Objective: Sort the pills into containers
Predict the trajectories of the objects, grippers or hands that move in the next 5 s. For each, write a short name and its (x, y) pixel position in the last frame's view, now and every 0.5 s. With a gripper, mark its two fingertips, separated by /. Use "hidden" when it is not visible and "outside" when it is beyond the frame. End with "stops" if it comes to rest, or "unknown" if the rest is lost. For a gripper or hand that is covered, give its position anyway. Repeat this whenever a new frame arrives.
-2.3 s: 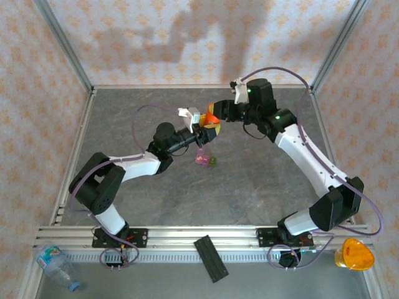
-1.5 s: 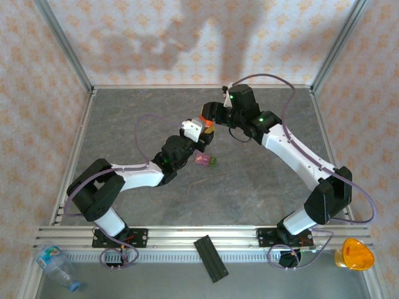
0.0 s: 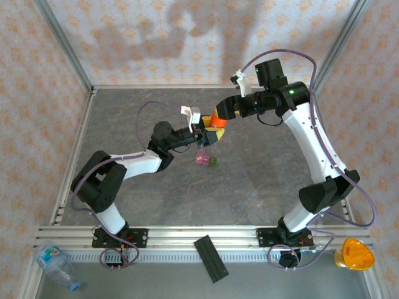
orange pill bottle: (216, 123) (216, 123) (210, 128) (204, 129) (206, 129) (210, 130) stops
robot's left gripper: (220, 121)/(223, 128) (220, 121)/(223, 129) (212, 126)/(218, 133) (202, 126)/(211, 132) (205, 123)/(214, 130) (213, 128)/(219, 135) (214, 129)/(220, 137) (214, 129)/(220, 137) (213, 130)/(219, 137) (212, 133)/(218, 139) (211, 129)/(217, 136)
robot's right gripper: (216, 113)/(228, 110) (219, 113)/(226, 111) (213, 119)/(220, 118) (205, 118)/(212, 120) (213, 107)/(228, 111) (215, 114)/(228, 109) (213, 123)/(225, 117) (212, 124)/(223, 119) (213, 125)/(220, 123) (211, 125)/(220, 126) (213, 112)/(229, 115)

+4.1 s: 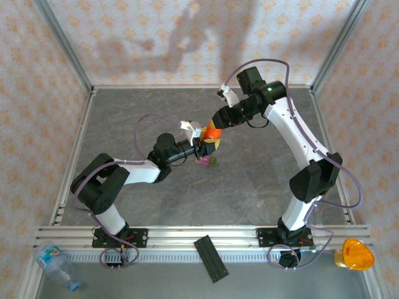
robot's right gripper: (213, 126)/(220, 124) (211, 124)/(219, 126) (217, 105)/(234, 107) (213, 118)/(226, 113) (211, 122)/(222, 117) (212, 125)/(219, 122) (213, 126)/(220, 125) (207, 121)/(220, 124) (212, 104)/(227, 99) (210, 122)/(221, 117) (211, 125)/(220, 121)

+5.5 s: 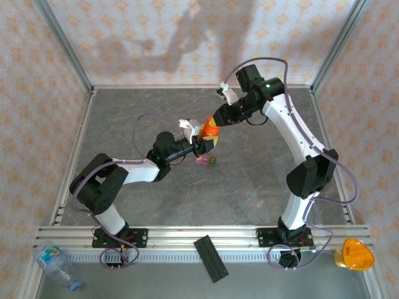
orange pill bottle: (210, 129) (209, 127) (212, 126) (218, 127) (218, 129) (217, 130) (211, 132) (211, 128) (216, 127) stops
robot's left gripper: (211, 129)/(217, 136) (204, 125)/(212, 131) (214, 127)/(220, 135) (221, 128)/(224, 136) (221, 129)/(224, 136) (220, 130)/(224, 137) (210, 132)/(217, 139) (211, 126)/(217, 133) (220, 124)/(224, 132) (221, 126)/(225, 134) (220, 129)/(224, 137)
robot's right gripper: (214, 124)/(218, 123) (210, 131)/(214, 132) (223, 104)/(238, 104) (217, 115)/(230, 112) (217, 122)/(226, 120) (219, 123)/(225, 122) (212, 124)/(219, 126) (219, 106)/(235, 113) (215, 112)/(229, 109) (218, 120)/(225, 119) (217, 121)/(224, 121)

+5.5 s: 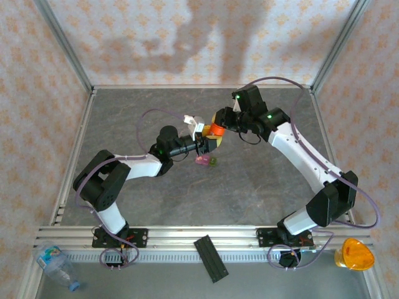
orange pill bottle: (216, 129) (219, 126) (222, 127) (223, 129) (233, 130) (246, 132) (247, 140) stops
robot's left gripper: (216, 130)/(221, 137) (219, 126)/(223, 133) (222, 126)/(225, 133) (223, 127)/(226, 134) (215, 127)/(223, 143) (194, 121)/(210, 135) (180, 124)/(200, 136) (176, 123)/(196, 134) (167, 119)/(190, 125) (167, 117)/(190, 122) (170, 116)/(192, 119)
robot's right gripper: (217, 120)/(224, 122) (221, 96)/(237, 94) (216, 123)/(226, 120) (220, 127)/(226, 125) (230, 120)/(240, 119) (245, 126)/(255, 126) (244, 137)/(253, 137) (242, 133)/(258, 135) (241, 107)/(257, 111) (214, 141)/(230, 142) (215, 158)/(230, 159)

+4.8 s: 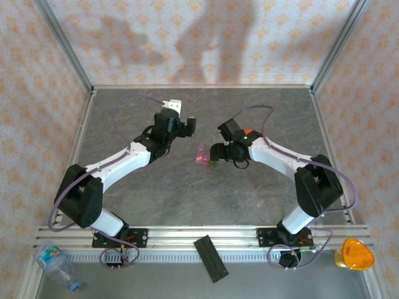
robot's left gripper: (167, 115)/(190, 118) (173, 123)/(194, 125) (174, 127)/(195, 129) (180, 132)/(196, 134) (194, 136)/(196, 136) (200, 143)/(201, 143) (199, 148)/(200, 148) (200, 155)/(201, 155) (200, 158)/(201, 159) stops

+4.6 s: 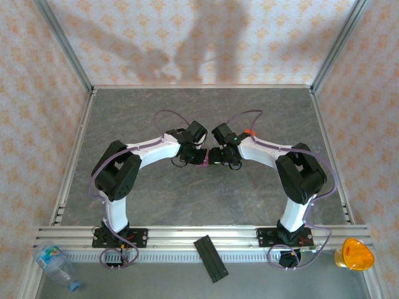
robot's left gripper: (199, 161)/(200, 161) (199, 161)/(200, 161) (199, 161)/(200, 161) (197, 162)/(198, 162) (197, 162)/(198, 162) (197, 162)/(198, 163) (194, 151)/(200, 152) (167, 126)/(191, 130) (140, 121)/(166, 125) (114, 133)/(138, 133) (120, 141)/(143, 140)
robot's right gripper: (214, 161)/(228, 161) (213, 160)/(228, 161) (213, 160)/(228, 160) (213, 160)/(227, 160) (213, 160)/(227, 160) (213, 160)/(227, 160) (213, 158)/(227, 158) (209, 136)/(225, 137) (258, 93)/(280, 102) (289, 120)/(310, 132) (285, 134)/(306, 144)

